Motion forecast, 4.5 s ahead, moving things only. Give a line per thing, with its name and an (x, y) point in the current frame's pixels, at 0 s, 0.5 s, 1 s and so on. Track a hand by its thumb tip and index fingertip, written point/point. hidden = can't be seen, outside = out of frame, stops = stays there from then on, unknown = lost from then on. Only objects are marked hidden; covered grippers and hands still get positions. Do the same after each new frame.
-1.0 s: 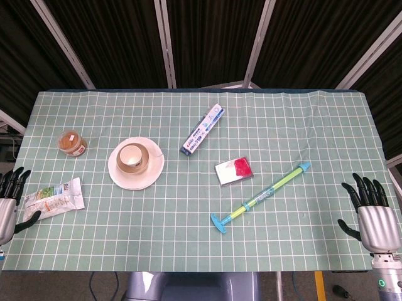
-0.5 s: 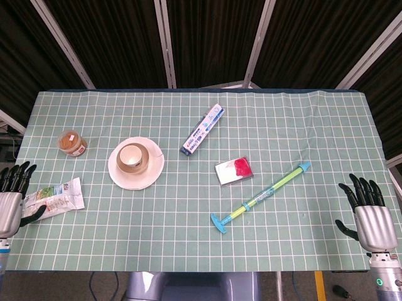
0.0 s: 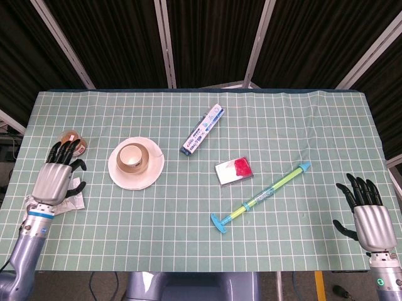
small white paper cup: (131, 156) (131, 156) (131, 156) (131, 156) (132, 156) (133, 156) (124, 191) (112, 210) (110, 205) (110, 205)
left robot hand: (85, 182)/(85, 169) (108, 168)/(108, 162) (118, 167)/(120, 158) (126, 166)/(128, 158) (128, 166)/(129, 161) (126, 166)/(128, 161) (115, 201)/(117, 197) (103, 219)/(105, 216) (102, 220)/(114, 200) (70, 212)/(72, 176)

